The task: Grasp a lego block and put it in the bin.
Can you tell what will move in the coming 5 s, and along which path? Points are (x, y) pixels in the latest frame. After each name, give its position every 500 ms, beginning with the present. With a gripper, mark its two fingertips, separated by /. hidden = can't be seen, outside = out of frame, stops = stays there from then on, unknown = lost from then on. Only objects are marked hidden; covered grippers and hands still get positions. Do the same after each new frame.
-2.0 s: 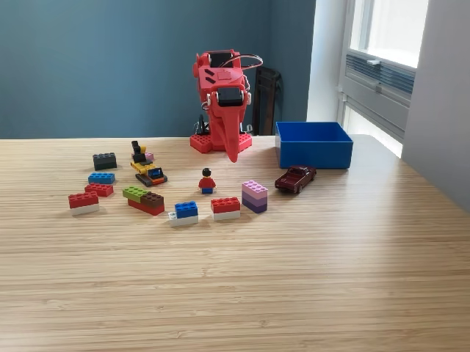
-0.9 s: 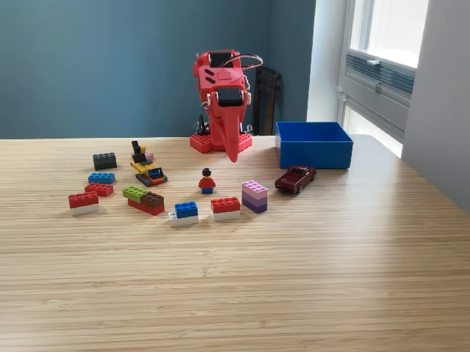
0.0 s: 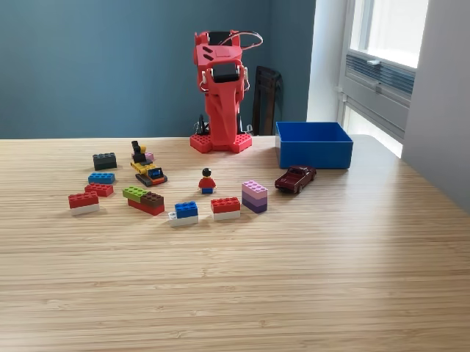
dark green lego block: (105, 161) (105, 161) (105, 161) (105, 161) (105, 161) (107, 161) (111, 161) (113, 160) (118, 160) (127, 158) (99, 110)
gripper: (233, 139)/(233, 139) (183, 113)/(180, 111) (120, 118)/(101, 115) (114, 127)/(77, 124) (134, 138)/(103, 139) (122, 138)/(89, 137) (135, 156)/(102, 160) (136, 161)/(105, 168) (136, 161)/(120, 165) (138, 161)/(123, 164) (108, 113)/(90, 114)

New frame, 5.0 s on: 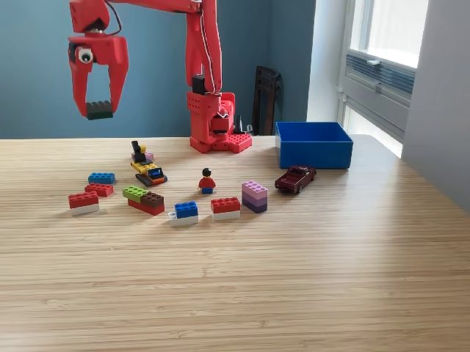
dark green lego block: (99, 110) (155, 113) (286, 117) (320, 113) hidden hidden hidden hidden hidden hidden hidden
gripper: (108, 113)/(90, 114) (171, 120)/(158, 123) (288, 123)/(292, 128) (320, 113)/(332, 118) (311, 115)/(324, 122) (309, 116)/(323, 123) (310, 112)/(310, 112) (260, 118)/(260, 118) (257, 118)/(257, 118) (237, 123)/(237, 123) (201, 152)/(201, 152)

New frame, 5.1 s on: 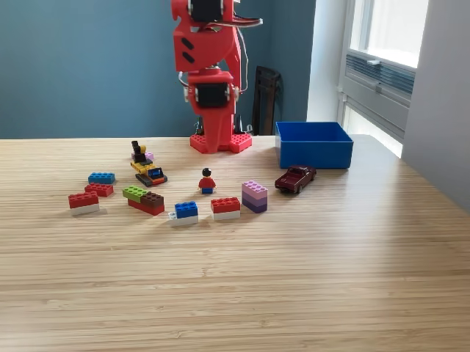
pink and purple lego stack: (255, 197) (255, 197) (255, 197) (255, 197) (254, 197) (252, 196) (248, 193) (277, 168) (307, 142) (333, 119) (324, 120)
gripper: (213, 156)/(213, 156) (246, 156)/(246, 156) (250, 162)/(266, 169) (243, 171)/(266, 181) (239, 191)/(260, 207) (239, 200)/(256, 212) (242, 200)/(249, 207) (260, 171)/(265, 179) (307, 141)/(316, 148) (327, 123)/(340, 129) (314, 124)/(327, 131)

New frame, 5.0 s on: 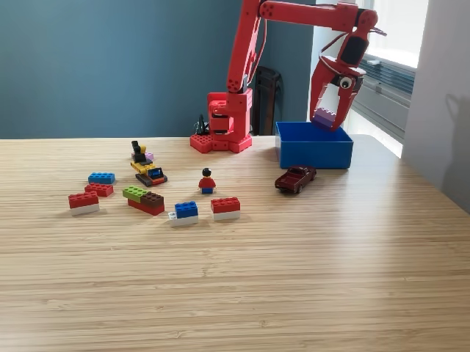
gripper: (314, 124)/(327, 131) (323, 120)/(350, 130) (346, 110)/(346, 110) (283, 127)/(283, 127) (271, 134)/(271, 134) (264, 137)/(264, 137) (242, 141)/(242, 141) (178, 142)/(178, 142) (171, 153)/(171, 153) (157, 113)/(157, 113) (138, 135)/(124, 136)

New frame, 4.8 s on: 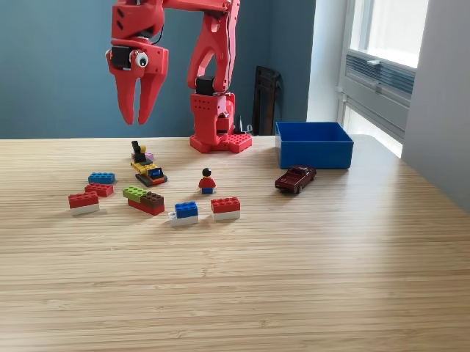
yellow lego excavator: (148, 166) (148, 166) (148, 166) (147, 165) (146, 156) (165, 110) (250, 89) (301, 110) (317, 124) (310, 133) (306, 141)
gripper: (139, 126)/(132, 126) (148, 142)/(127, 146) (156, 159)/(134, 165) (158, 175)/(142, 179) (157, 170)/(144, 172) (163, 117)/(150, 117) (265, 108)/(266, 108) (312, 129)/(319, 135) (331, 119)/(343, 124) (312, 122)/(324, 128) (310, 122)/(334, 135)

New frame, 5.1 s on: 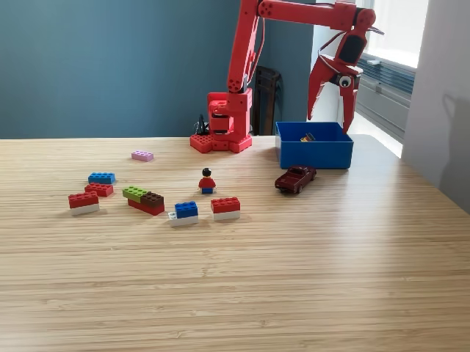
gripper: (312, 122)/(336, 134) (356, 99)/(357, 100) (300, 124)/(300, 124) (256, 130)/(256, 130) (256, 130)/(256, 130) (217, 131)/(217, 131) (172, 139)/(172, 139) (135, 159)/(135, 160) (117, 162)/(86, 173) (113, 158)/(79, 165) (111, 163)/(80, 167)

